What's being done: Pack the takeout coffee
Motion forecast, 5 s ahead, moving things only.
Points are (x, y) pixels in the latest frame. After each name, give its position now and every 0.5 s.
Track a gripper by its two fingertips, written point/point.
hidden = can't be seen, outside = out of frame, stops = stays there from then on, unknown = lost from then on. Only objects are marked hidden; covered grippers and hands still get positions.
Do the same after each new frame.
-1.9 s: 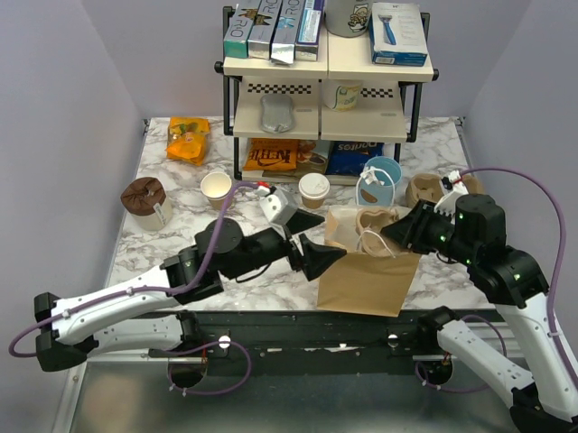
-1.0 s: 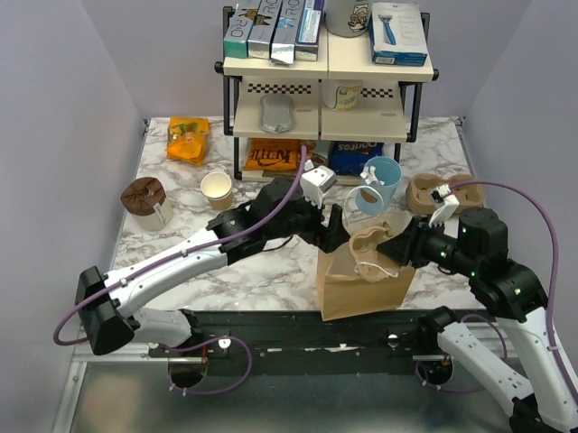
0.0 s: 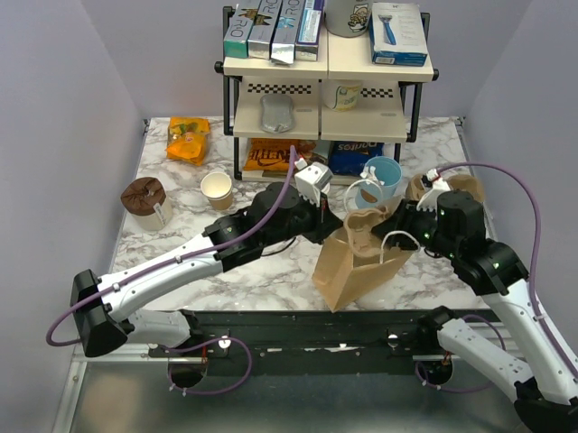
brown pulp cup carrier: (368, 235) (368, 235) (372, 236) (371, 241) (366, 248) (363, 253) (361, 256) (362, 258) (364, 259) (359, 258) (352, 257)
robot's left gripper: (342, 222)/(342, 222) (334, 217)/(334, 217) (335, 221)/(335, 221) (338, 226)/(338, 226) (342, 222)/(342, 222) (342, 221)/(342, 221) (330, 206)/(330, 206) (324, 199)/(331, 204) (336, 217)/(353, 233) (346, 215)/(346, 215) (339, 221)/(339, 221)
robot's right gripper: (373, 229)/(383, 229) (372, 230)/(383, 229) (382, 230)/(392, 231) (380, 234)/(392, 234) (372, 240)/(384, 237) (362, 250)/(374, 247) (354, 248)/(367, 245) (358, 249)/(372, 247) (363, 252)/(378, 252) (360, 254)/(374, 253) (348, 249)/(362, 247)

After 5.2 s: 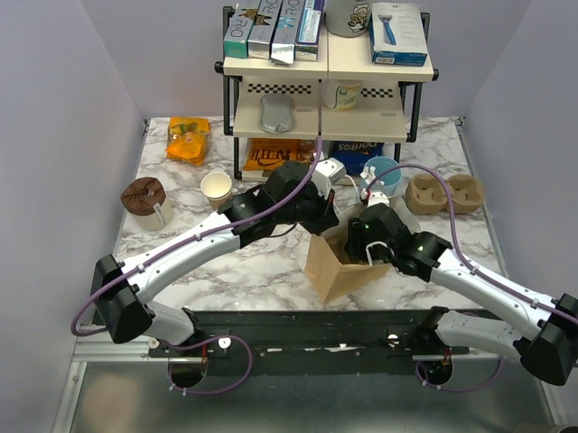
brown paper bag: (357, 252) (358, 250) (360, 240) (351, 228) (349, 216) (354, 218) (360, 225) (358, 232) (357, 237) (362, 243) (372, 242)
brown pulp cup carrier: (350, 258) (351, 257) (353, 249) (346, 237) (343, 223) (347, 226) (351, 230) (351, 232) (349, 237) (356, 248) (368, 250)
robot's left gripper: (339, 221)/(339, 221) (338, 219)/(338, 219) (338, 212)/(338, 212) (325, 207)/(325, 207) (322, 205)/(322, 205) (325, 210)/(325, 210) (327, 227)/(327, 227) (316, 233)/(341, 258) (290, 227)/(311, 254) (269, 220)/(298, 234) (281, 213)/(313, 224)
robot's right gripper: (346, 248)/(359, 246) (341, 252)/(367, 247) (348, 226)/(377, 222) (375, 196)/(405, 195) (386, 195)/(416, 205) (375, 207)/(403, 217) (389, 225)/(389, 225) (381, 229)/(381, 229) (373, 213)/(373, 213) (386, 223)/(386, 223) (379, 219)/(410, 214)

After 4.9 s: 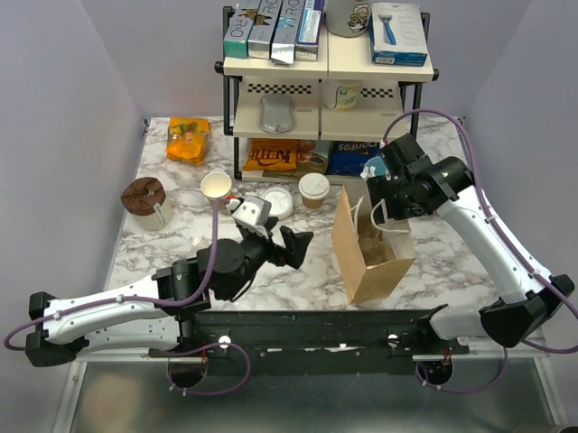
brown paper bag: (372, 242) (372, 242) (372, 242) (372, 242) (371, 238) (370, 234) (370, 239) (371, 242) (357, 257) (334, 280) (329, 296)
brown pulp cup carrier: (368, 250) (368, 250) (368, 250) (368, 250) (365, 246) (362, 242) (363, 248) (365, 252) (355, 260) (334, 276) (331, 274)
robot's left gripper: (278, 218)/(310, 231) (309, 207)/(338, 217) (329, 219)/(361, 227) (337, 220)/(369, 227) (332, 228)/(335, 229) (318, 218)/(318, 218) (322, 223)/(323, 224) (309, 222)/(341, 236) (301, 228)/(328, 245) (262, 240)/(283, 259) (238, 241)/(260, 256)
robot's right gripper: (379, 220)/(407, 215) (385, 216)/(419, 213) (382, 228)/(406, 225) (386, 229)/(396, 227) (406, 225)/(410, 224) (412, 219)/(415, 219) (395, 222)/(397, 221) (385, 222)/(385, 222) (365, 226)/(365, 226) (337, 250)/(337, 250) (321, 285)/(321, 285)

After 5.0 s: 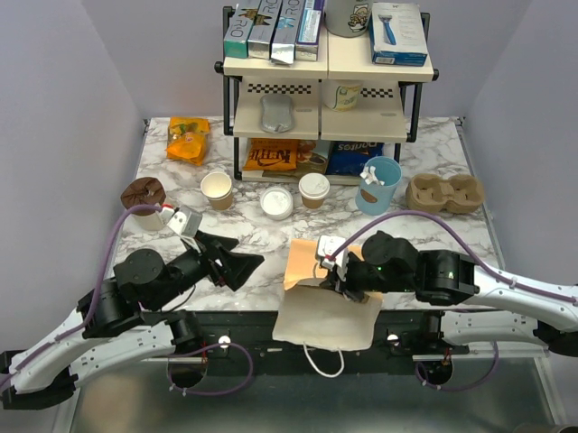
brown paper bag: (329, 296) (322, 282) (334, 262) (344, 246) (344, 246) (343, 247) (346, 235) (345, 229) (334, 240) (331, 234) (335, 237)
brown pulp cup carrier: (331, 274) (329, 289) (336, 272) (341, 258) (341, 258) (341, 258) (345, 245) (343, 241) (330, 255) (329, 249) (332, 250)
robot's left gripper: (239, 241)/(263, 256) (246, 240)/(269, 254) (256, 231)/(283, 242) (257, 208)/(290, 211) (286, 201)/(315, 206) (286, 218)/(312, 226) (293, 221)/(295, 222) (297, 213)/(299, 214) (293, 213)/(293, 213) (294, 217)/(294, 217) (295, 206)/(296, 206)
robot's right gripper: (321, 284)/(321, 284) (327, 246)/(327, 245) (325, 225)/(333, 217) (348, 181)/(380, 173) (372, 225)/(402, 225) (389, 242)/(394, 242) (402, 221)/(402, 221) (392, 224)/(392, 224) (378, 221)/(378, 221) (371, 232)/(371, 232) (378, 218)/(378, 218)

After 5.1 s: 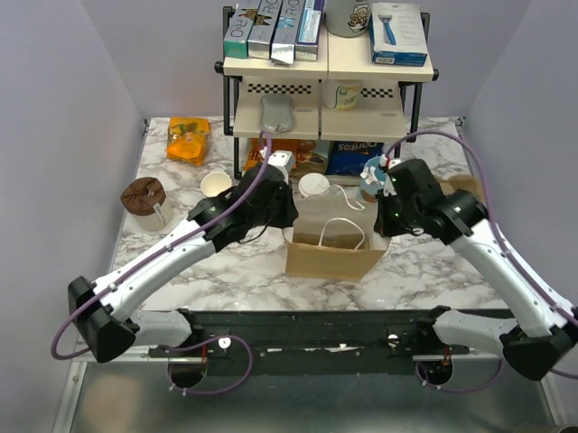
brown paper bag: (336, 238) (340, 226) (338, 232) (337, 239) (340, 253) (342, 260) (338, 251) (336, 249) (335, 250) (329, 248) (321, 233)
brown pulp cup carrier: (332, 251) (340, 228) (333, 232) (329, 236) (334, 246) (337, 258) (334, 264) (332, 262) (332, 263) (328, 261) (317, 242)
robot's left gripper: (296, 213)/(297, 213) (289, 208)/(301, 211) (293, 226)/(314, 241) (311, 258)/(312, 287) (306, 260)/(303, 293) (305, 248)/(309, 278) (295, 223)/(309, 247) (316, 194)/(335, 219) (323, 208)/(337, 232) (322, 219)/(322, 219) (308, 215)/(308, 215)
robot's right gripper: (375, 228)/(375, 228) (381, 214)/(381, 214) (374, 206)/(374, 206) (374, 211)/(374, 211) (377, 209)/(377, 209) (373, 218)/(373, 218) (366, 219)/(396, 219) (402, 216)/(433, 219) (401, 228)/(431, 230) (394, 223)/(424, 224) (391, 222)/(422, 222)

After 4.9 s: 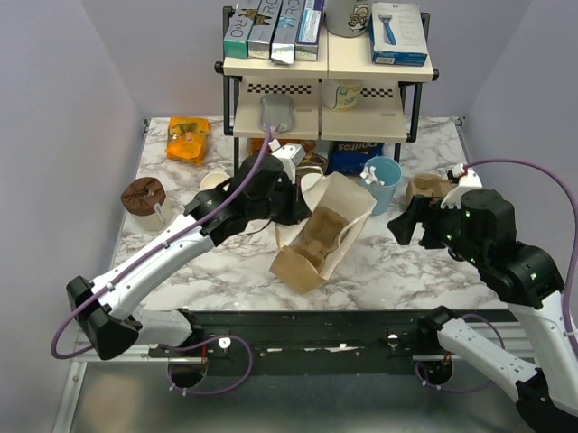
brown paper bag: (322, 232) (321, 238) (306, 239) (269, 235) (281, 249) (277, 251) (281, 253) (284, 253) (291, 248) (296, 240) (286, 244)
brown pulp cup carrier: (316, 241) (320, 248) (305, 247) (265, 239) (276, 255) (277, 265) (281, 267) (284, 267) (292, 259) (297, 253) (289, 253)
robot's left gripper: (310, 212)/(310, 212) (293, 220)/(302, 219) (277, 210)/(303, 211) (247, 194)/(276, 196) (274, 206)/(290, 206) (279, 217)/(295, 212) (264, 215)/(289, 209) (250, 227)/(278, 225) (249, 236)/(276, 241) (259, 228)/(283, 237) (252, 220)/(267, 223)
robot's right gripper: (391, 222)/(422, 222) (391, 221)/(422, 221) (391, 210)/(422, 211) (398, 200)/(430, 205) (387, 201)/(418, 204) (369, 207)/(398, 207) (315, 200)/(335, 188) (315, 208)/(321, 204) (312, 189)/(314, 188) (314, 187)/(316, 187) (293, 191)/(294, 189)

